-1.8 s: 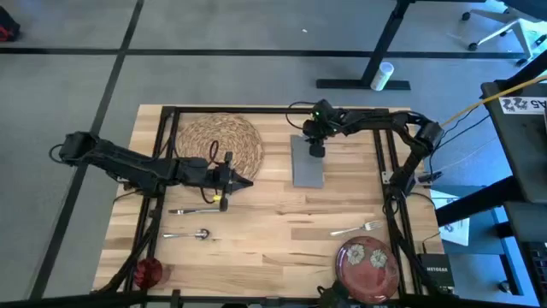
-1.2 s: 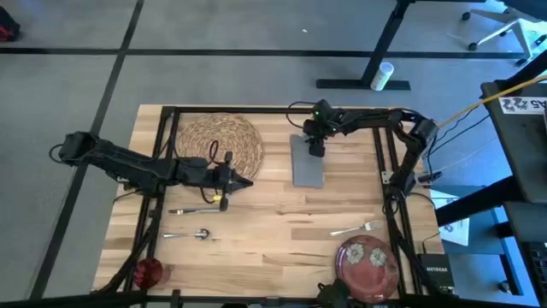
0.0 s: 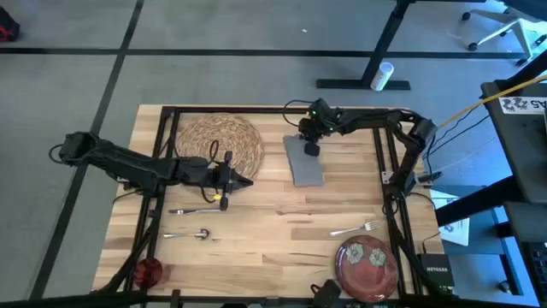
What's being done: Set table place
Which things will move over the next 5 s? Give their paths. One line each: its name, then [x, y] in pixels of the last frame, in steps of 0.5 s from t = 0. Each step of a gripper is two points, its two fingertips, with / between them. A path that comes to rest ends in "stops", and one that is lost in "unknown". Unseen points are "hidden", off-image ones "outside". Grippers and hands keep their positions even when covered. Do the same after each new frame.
gray folded napkin: [303, 160] [299, 156] [299, 156] [298, 155] [296, 153] [294, 152] [294, 151] [294, 151] [294, 151] [294, 151] [291, 161]
left gripper: [253, 184]/[253, 182] [253, 184]/[253, 182] [253, 184]/[253, 182] [253, 184]/[253, 182] [253, 184]/[253, 182] [253, 184]/[253, 182] [253, 174]/[253, 173] [253, 170]/[253, 168] [252, 168]/[252, 166] [253, 164]/[253, 162] [254, 162]/[254, 160]
right gripper: [302, 140]/[305, 136] [297, 136]/[300, 132] [296, 136]/[299, 132] [293, 134]/[297, 131] [291, 133]/[294, 129] [289, 130]/[293, 126] [295, 128]/[298, 121] [298, 141]/[300, 133] [301, 158]/[301, 149] [302, 166]/[302, 159] [300, 176]/[300, 172]

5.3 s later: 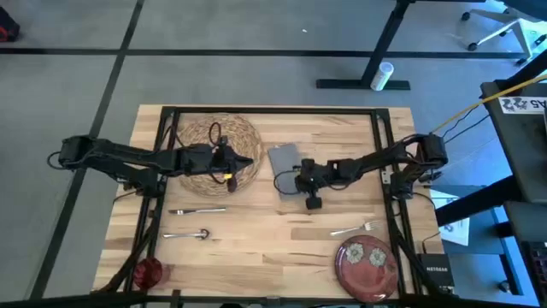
gray folded napkin: [287, 171] [286, 183] stops
left gripper: [254, 162]/[254, 160] [254, 162]/[254, 160] [252, 171]/[252, 170] [233, 189]/[235, 183] [208, 207]/[212, 194] [204, 215]/[209, 201] [204, 214]/[208, 204] [204, 212]/[205, 207] [206, 210]/[207, 206] [209, 204]/[210, 201] [209, 205]/[210, 201]
right gripper: [298, 186]/[297, 181] [297, 197]/[296, 193] [295, 195]/[293, 190] [297, 190]/[295, 186] stops

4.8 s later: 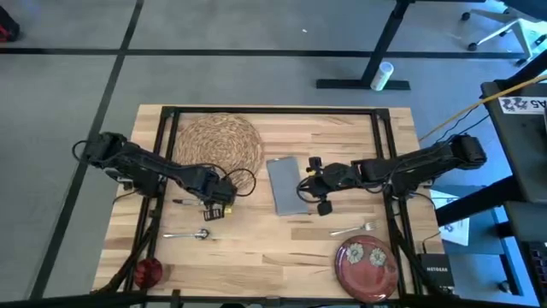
silver table knife: [202, 203] [202, 203] [203, 203] [207, 202] [210, 202] [210, 202] [211, 203] [212, 201] [213, 198] [214, 194] [215, 191]
left gripper: [210, 204]/[211, 201] [208, 205]/[209, 200] [208, 205]/[209, 201] [212, 204]/[212, 201] [214, 204]/[215, 200] [215, 204]/[215, 200] [215, 204]/[216, 201] [217, 203]/[217, 199] [218, 200]/[219, 196] [220, 196]/[221, 192] [221, 192]/[222, 188]

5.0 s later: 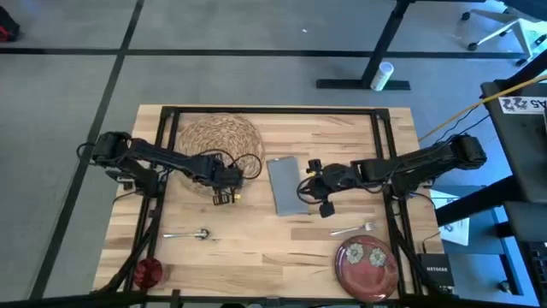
left gripper: [221, 192]/[222, 188] [220, 195]/[221, 191] [223, 191]/[223, 188] [224, 190]/[225, 186] [226, 188]/[227, 184] [228, 186]/[228, 182] [229, 185]/[228, 181] [229, 184]/[228, 180] [229, 183]/[227, 179] [228, 181]/[225, 178] [227, 179]/[224, 177]

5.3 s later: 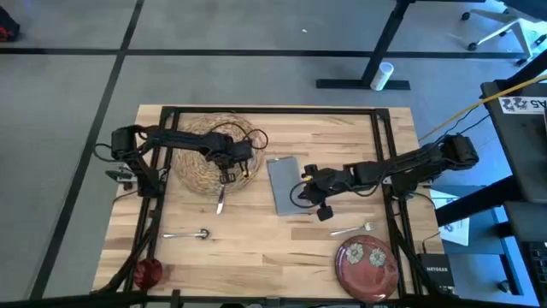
left gripper: [227, 177]/[223, 176] [224, 178]/[221, 177] [222, 179]/[219, 178] [221, 182]/[217, 181] [219, 186]/[217, 183] [217, 190]/[216, 187] [215, 194]/[216, 191] [217, 197]/[218, 194] [222, 193]/[224, 190] [229, 187]/[230, 184] [231, 186]/[232, 182]

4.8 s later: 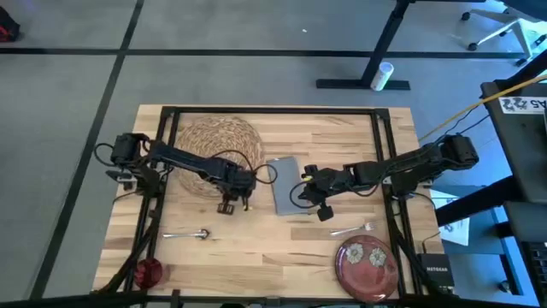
left gripper: [230, 187]/[231, 183] [234, 185]/[235, 181] [235, 183]/[236, 180] [235, 182]/[236, 179] [235, 182]/[236, 178] [236, 180]/[236, 177] [236, 178]/[236, 175] [238, 176]/[238, 172] [246, 182]/[246, 178] [257, 186]/[258, 183] [264, 191]/[265, 188]
right gripper: [298, 198]/[297, 195] [298, 198]/[297, 195] [298, 198]/[297, 195] [298, 198]/[297, 195] [298, 198]/[297, 195] [298, 198]/[297, 195] [298, 198]/[297, 195] [298, 198]/[297, 195] [298, 197]/[297, 194] [299, 194]/[297, 191] [304, 185]/[303, 182]

